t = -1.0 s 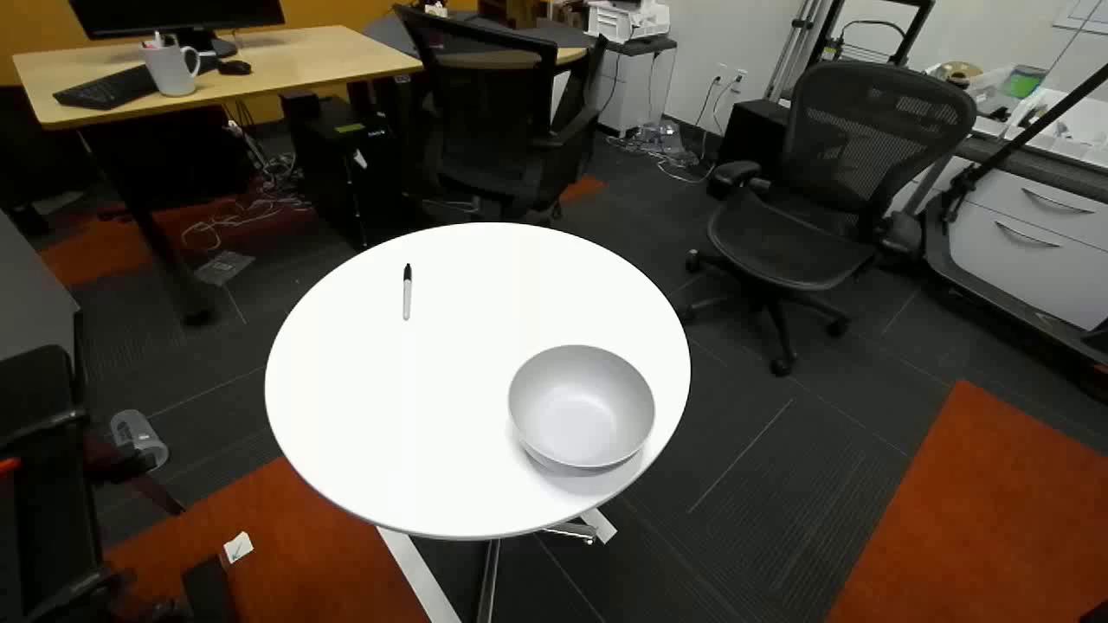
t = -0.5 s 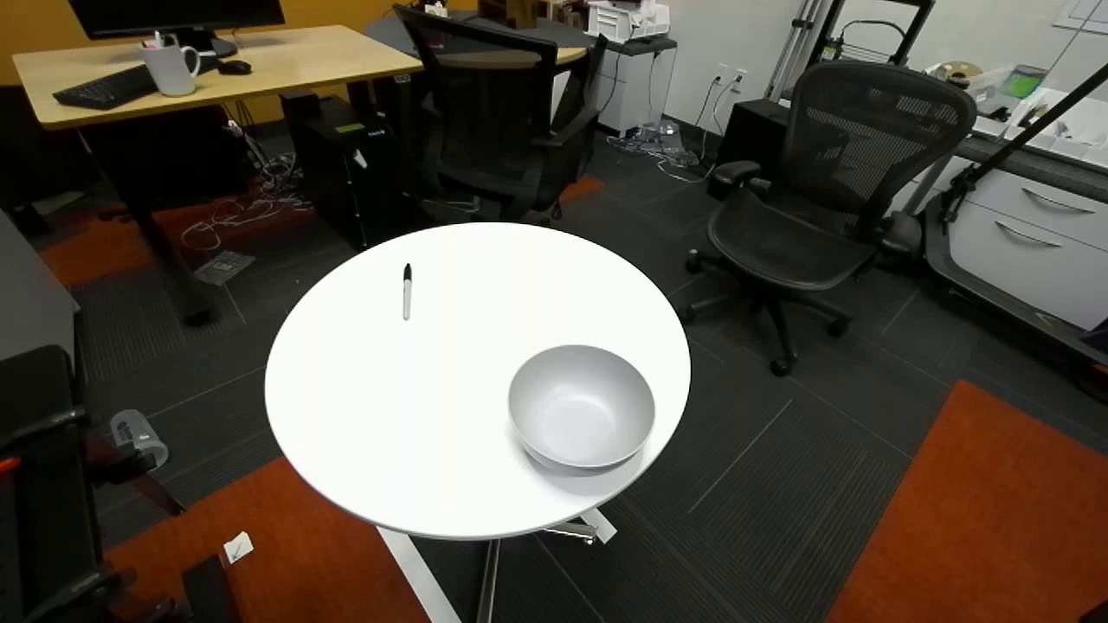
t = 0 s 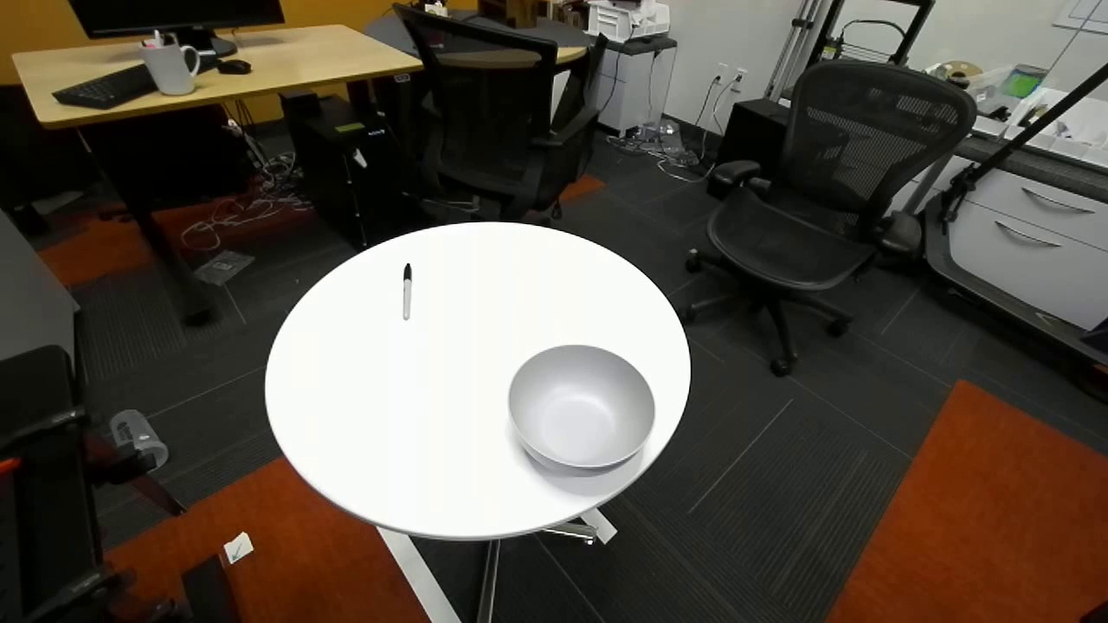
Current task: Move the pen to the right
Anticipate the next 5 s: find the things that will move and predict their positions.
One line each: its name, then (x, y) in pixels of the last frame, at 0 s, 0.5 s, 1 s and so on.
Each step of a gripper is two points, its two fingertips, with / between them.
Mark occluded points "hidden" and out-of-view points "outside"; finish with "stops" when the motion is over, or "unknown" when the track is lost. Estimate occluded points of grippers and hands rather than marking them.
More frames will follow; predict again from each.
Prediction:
gripper: outside (310, 99)/(228, 88) (376, 159)/(302, 148) (377, 160)/(303, 149) (396, 193)/(327, 198) (418, 228)/(358, 238) (439, 250)/(383, 259) (444, 263)/(390, 271) (446, 279)/(401, 285) (442, 278)/(427, 280) (437, 279)/(428, 279)

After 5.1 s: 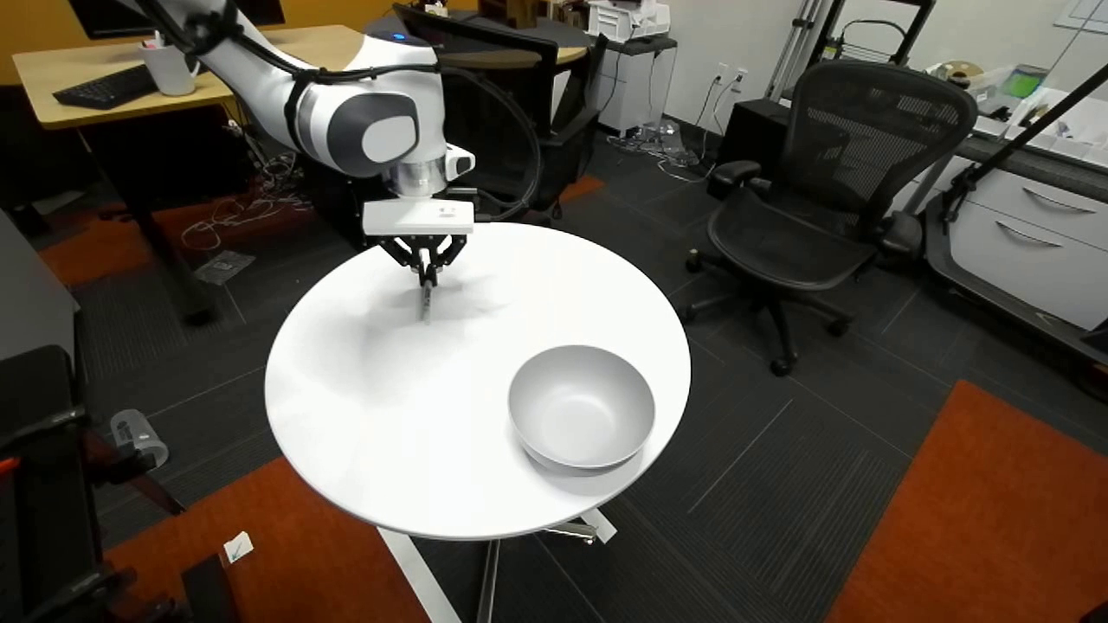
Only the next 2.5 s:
grey marker pen with black cap: (428, 292) (390, 341) (367, 393) (374, 393) (412, 410) (412, 410)
gripper: (434, 281)/(426, 282) (407, 323)/(397, 323) (389, 368)/(378, 367) (395, 363)/(381, 362) (414, 359)/(362, 353) (422, 353)/(354, 344)

